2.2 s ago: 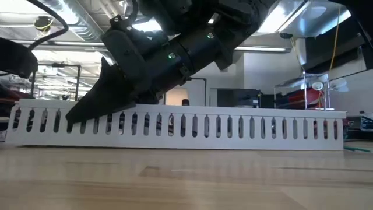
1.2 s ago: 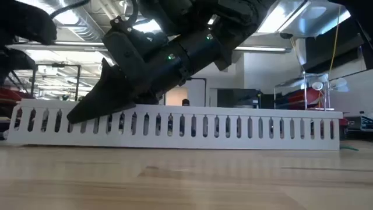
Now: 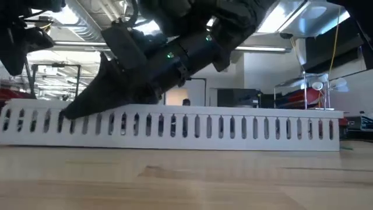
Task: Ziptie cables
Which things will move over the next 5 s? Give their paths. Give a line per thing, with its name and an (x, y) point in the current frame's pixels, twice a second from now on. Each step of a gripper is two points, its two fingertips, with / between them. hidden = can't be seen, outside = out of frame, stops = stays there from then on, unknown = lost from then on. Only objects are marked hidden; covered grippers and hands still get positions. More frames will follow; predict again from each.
white slotted cable duct: (170, 127) (162, 126) (160, 124) (176, 116) (197, 113) (204, 110) (198, 106) (188, 104) (185, 114) (186, 122) (184, 124)
multicolored cable bundle: (173, 131) (167, 130) (166, 127) (179, 119) (199, 117) (207, 114) (202, 110) (191, 108) (187, 117) (186, 126) (183, 128)
black zip tie: (29, 79) (12, 83) (12, 73) hidden hidden hidden hidden hidden (34, 98) (33, 91) (32, 80)
left gripper: (14, 76)/(21, 69) (16, 80)/(25, 78) (28, 75)/(41, 71) (45, 66)/(55, 65) (60, 62)/(68, 62) (66, 58)/(74, 58) (63, 52)/(70, 52) (55, 49)/(62, 49) (41, 63)/(47, 58) (25, 73)/(30, 64) (13, 73)/(17, 63)
right gripper: (62, 116)/(75, 114) (32, 55)/(67, 75) (24, 70)/(50, 80) (24, 63)/(51, 75) (43, 63)/(62, 73) (52, 63)/(67, 71) (52, 58)/(67, 66) (48, 57)/(63, 65) (56, 87)/(69, 92) (59, 107)/(70, 112) (54, 105)/(66, 113)

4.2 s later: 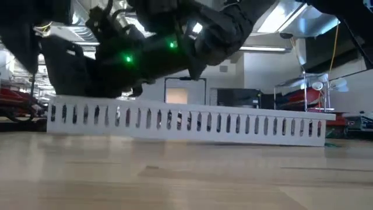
white slotted cable duct: (186, 121) (185, 123) (183, 125) (168, 125) (177, 107) (187, 92) (186, 102) (183, 117) (185, 125) stops
multicolored cable bundle: (188, 125) (185, 127) (182, 128) (165, 129) (171, 110) (180, 96) (174, 101) (165, 110) (161, 115) stops
black zip tie: (34, 98) (32, 87) (31, 76) (22, 68) (22, 36) (33, 25) hidden hidden (41, 36) (41, 41) (40, 43)
left gripper: (33, 73)/(37, 65) (20, 73)/(25, 64) (8, 73)/(12, 62) (0, 71)/(5, 61) outside outside outside outside outside outside outside
right gripper: (61, 108)/(73, 111) (57, 106)/(68, 112) (52, 105)/(64, 113) (31, 99)/(44, 112) (53, 66)/(64, 76) (74, 36)/(82, 44) (76, 32)/(85, 37) (76, 33)/(85, 36) (61, 46)/(71, 49) (58, 54)/(69, 57) (57, 56)/(68, 59)

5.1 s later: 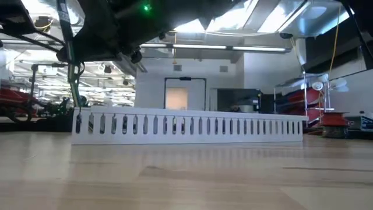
white slotted cable duct: (186, 126) (186, 126) (186, 126) (186, 126) (180, 127) (176, 127) stops
multicolored cable bundle: (160, 116) (160, 118) (160, 121) (160, 124) (148, 120) (140, 117) (140, 119) stops
black zip tie: (40, 43) (38, 56) (37, 68) (35, 80) (19, 63) (8, 59) (8, 80) (13, 88) (15, 88) (18, 93) (20, 99)
right gripper: (57, 56)/(68, 59) outside outside outside outside outside (50, 6)/(61, 12) outside outside outside outside

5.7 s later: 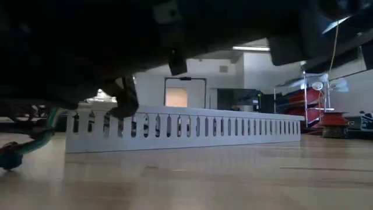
multicolored cable bundle: (146, 127) (146, 124) (146, 125) (146, 133) (146, 134) (146, 134) (146, 134) (146, 134) (145, 134) (145, 134) (148, 132)
black zip tie: (45, 130) (20, 121) (12, 121) (41, 47) (35, 47) hidden hidden hidden hidden hidden (13, 140)
right gripper: outside outside (0, 47)/(0, 54) (93, 12)/(100, 19) (70, 27)/(87, 40) (136, 41)/(141, 40) (187, 70)/(192, 67) (213, 92)/(213, 86) (224, 113)/(213, 103) (230, 118)/(214, 112) (226, 115)/(211, 111)

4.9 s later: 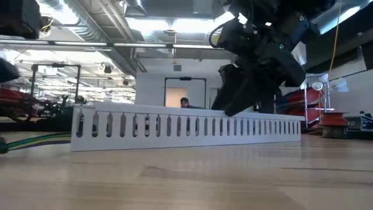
white slotted cable duct: (185, 127) (203, 127) (204, 127) (209, 127) (203, 127) (195, 127) (196, 127) (191, 125) stops
multicolored cable bundle: (147, 132) (152, 129) (152, 128) (153, 129) (154, 128) (159, 128) (160, 128) (169, 127) (170, 128) (172, 128) (177, 128)
black zip tie: (3, 146) (48, 123) (60, 122) (60, 123) (71, 124) (92, 108) (91, 108) (69, 102) (71, 83) (67, 93) (74, 102)
left gripper: outside (21, 149)/(31, 143) (38, 147)/(49, 140) (38, 147)/(49, 140) (49, 143)/(60, 137) (73, 134)/(83, 129) (75, 133)/(85, 128) (59, 89)/(69, 85) (22, 123)/(42, 117) (36, 142)/(46, 134) (56, 140)/(63, 133)
right gripper: (226, 115)/(212, 111) (221, 114)/(207, 108) (212, 108)/(201, 102) (229, 132)/(217, 122) (219, 134)/(208, 122) (216, 135)/(205, 122) (216, 135)/(205, 122) (209, 132)/(201, 121) stops

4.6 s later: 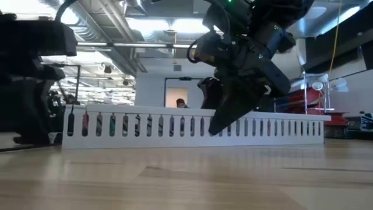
multicolored cable bundle: (172, 128) (179, 128) (185, 128) (188, 128) (184, 128) (184, 128) (184, 128) (185, 128) (185, 127) (186, 127) (189, 127)
black zip tie: (65, 96) (76, 104) (87, 111) (81, 102) (60, 80) (62, 98) (64, 104) (65, 104) (66, 104) (67, 104) (71, 103)
left gripper: (42, 145)/(49, 136) (59, 139)/(67, 132) (77, 133)/(85, 127) (79, 117)/(86, 112) (78, 76)/(83, 72) outside (27, 145)/(2, 141) (32, 145)/(15, 141) (41, 145)/(37, 140) (49, 145)/(55, 139) (56, 139)/(64, 133)
right gripper: (211, 134)/(202, 121) (209, 134)/(200, 121) (206, 134)/(199, 121) (210, 134)/(201, 121) (203, 134)/(196, 121) (203, 134)/(196, 121) (203, 134)/(196, 121) (203, 134)/(196, 121) (201, 134)/(195, 121) stops

